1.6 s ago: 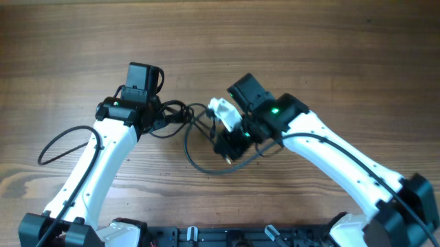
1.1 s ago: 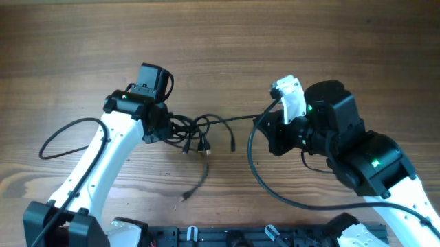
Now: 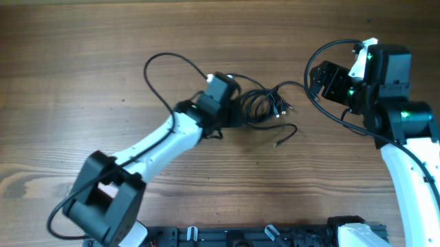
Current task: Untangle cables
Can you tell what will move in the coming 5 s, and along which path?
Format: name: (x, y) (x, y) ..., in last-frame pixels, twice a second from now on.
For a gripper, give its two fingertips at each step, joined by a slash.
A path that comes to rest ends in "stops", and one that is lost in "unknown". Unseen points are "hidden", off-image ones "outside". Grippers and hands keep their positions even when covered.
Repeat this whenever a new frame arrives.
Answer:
tangled black cables: (266, 108) (267, 110) (267, 113) (268, 115) (262, 109) (256, 103) (254, 98) (266, 103) (278, 108) (271, 117) (278, 113)
robot's left gripper: (228, 113)/(241, 112) (246, 105)/(255, 116) (255, 120)/(260, 128) (260, 118)/(266, 128) (264, 130)/(264, 130) (253, 89)/(253, 89) (252, 77)/(252, 77) (198, 94)/(198, 94) (209, 84)/(217, 83) (256, 93)/(261, 97) (274, 85)/(279, 86)
robot's right gripper: (311, 72)/(342, 83) (302, 79)/(333, 88) (299, 81)/(330, 88) (299, 82)/(330, 88) (298, 84)/(329, 90) (272, 88)/(292, 83) (246, 86)/(258, 82) (339, 75)/(340, 76) (287, 90)/(287, 90) (275, 101)/(275, 100) (275, 103)/(275, 103)

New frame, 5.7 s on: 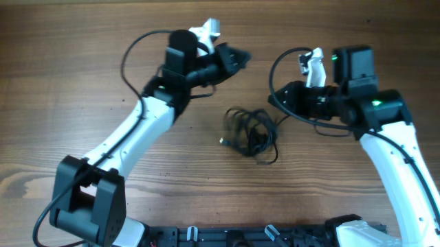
tangled black cables: (252, 132) (248, 135) (249, 134) (251, 116) (243, 92) (238, 86) (235, 75) (231, 66) (222, 65) (213, 65) (215, 72)
robot's left gripper: (254, 54)/(254, 54) (243, 96)/(261, 98) (247, 128)/(258, 133) (244, 101)/(245, 101) (243, 80)/(243, 80) (237, 70)/(237, 70) (224, 43)/(224, 43) (233, 49)/(233, 49) (237, 59)/(237, 59) (191, 37)/(191, 37) (204, 41)/(204, 41)
robot's right gripper: (270, 99)/(275, 100) (281, 103)/(300, 105) (274, 113)/(291, 111) (263, 100)/(276, 100) (251, 84)/(255, 85) (244, 86)/(245, 86) (257, 90)/(265, 91) (243, 75)/(250, 74) (294, 98)/(295, 98) (316, 89)/(325, 94) (250, 62)/(262, 68)

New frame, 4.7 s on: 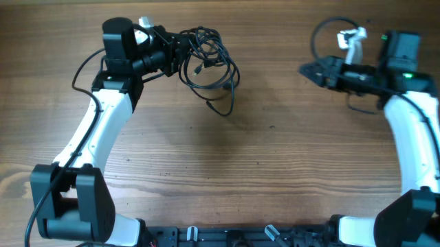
tangled black cables: (209, 64) (215, 76) (215, 86) (198, 75) (210, 84) (207, 99) (199, 117) (215, 101) (210, 86) (209, 99) (208, 112)
robot's left gripper: (195, 38)/(195, 38) (205, 41)/(205, 41) (198, 60)/(198, 60) (190, 22)/(190, 22) (215, 54)/(215, 54) (220, 74)/(220, 74) (218, 77)/(219, 77) (195, 77)/(195, 76) (196, 58)/(196, 58) (202, 77)/(202, 77) (205, 81)/(206, 79)
robot's right gripper: (298, 68)/(307, 72) (234, 68)/(241, 72) (241, 78)/(241, 78) (247, 101)/(252, 100) (228, 89)/(241, 85) (224, 82)/(232, 77) (214, 103)/(221, 93) (260, 77)/(260, 77) (250, 78)/(258, 76) (214, 97)/(226, 80) (211, 88)/(211, 87)

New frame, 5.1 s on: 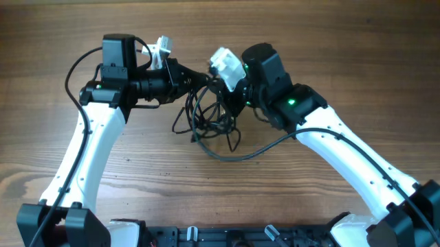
tangled black cables: (208, 115) (236, 96) (232, 79) (221, 84) (210, 90) (209, 90) (211, 89) (212, 88) (210, 87) (210, 89) (215, 94)
robot's left gripper: (204, 79)/(205, 79) (203, 87)/(203, 87) (206, 51)/(206, 51) (208, 66)/(208, 65) (204, 63)/(204, 63) (200, 68)/(200, 68) (153, 81)/(153, 81) (208, 61)/(209, 60) (209, 62)/(210, 59) (210, 64)/(211, 60) (161, 88)/(179, 76)
robot's right gripper: (212, 86)/(212, 86) (281, 46)/(281, 46) (293, 76)/(302, 78) (241, 78)/(255, 71) (222, 101)/(228, 100) (220, 96)/(221, 96) (265, 74)/(268, 74) (231, 90)/(241, 89) (226, 97)/(232, 95) (224, 93)/(226, 93) (230, 104)/(230, 104)

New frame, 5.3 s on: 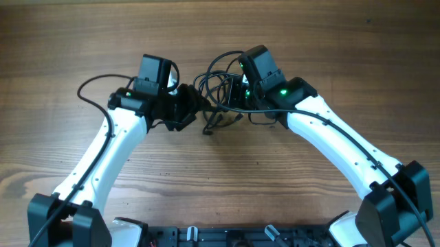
tangled black cables: (218, 97) (220, 96) (224, 93) (240, 99) (256, 114) (245, 117) (245, 111) (248, 99) (251, 85) (259, 91) (242, 94)
robot's left gripper: (196, 115)/(209, 103) (213, 107)/(214, 107) (186, 87)/(186, 87) (149, 80)/(149, 80) (184, 68)/(186, 67) (240, 106)/(254, 104) (249, 121)/(249, 121) (255, 89)/(255, 89) (226, 64)/(242, 69) (236, 72)/(247, 75) (241, 75)/(245, 75)
robot's right gripper: (230, 94)/(230, 94) (232, 96)/(233, 96) (278, 93)/(279, 93) (315, 90)/(315, 90) (256, 98)/(258, 98) (305, 82)/(335, 97) (285, 80)/(311, 86) (261, 75)/(261, 76) (257, 75)/(258, 74) (254, 84)/(254, 84) (242, 93)/(242, 92)

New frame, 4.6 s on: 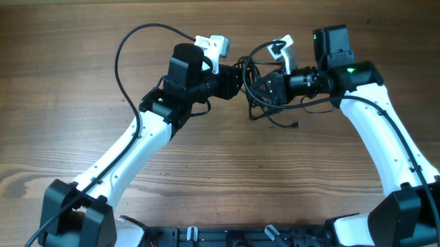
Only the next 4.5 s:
tangled black cables: (261, 93) (237, 95) (278, 99) (245, 116) (239, 119) (241, 120) (243, 98) (246, 86) (237, 99) (220, 98)
robot's left gripper: (238, 70)/(248, 73) (228, 75)/(229, 75) (203, 62)/(203, 62) (187, 65)/(187, 65) (234, 88)/(245, 87) (231, 112)/(238, 110) (238, 70)/(238, 70) (243, 72)/(243, 72) (201, 81)/(201, 81) (167, 65)/(168, 65)
robot's right gripper: (250, 89)/(250, 88) (248, 88)/(248, 87) (318, 82)/(319, 82) (240, 106)/(248, 103) (284, 76)/(305, 85) (272, 82)/(292, 87) (250, 78)/(258, 74) (247, 73)/(251, 74) (315, 79)/(316, 79) (317, 85)/(323, 87)

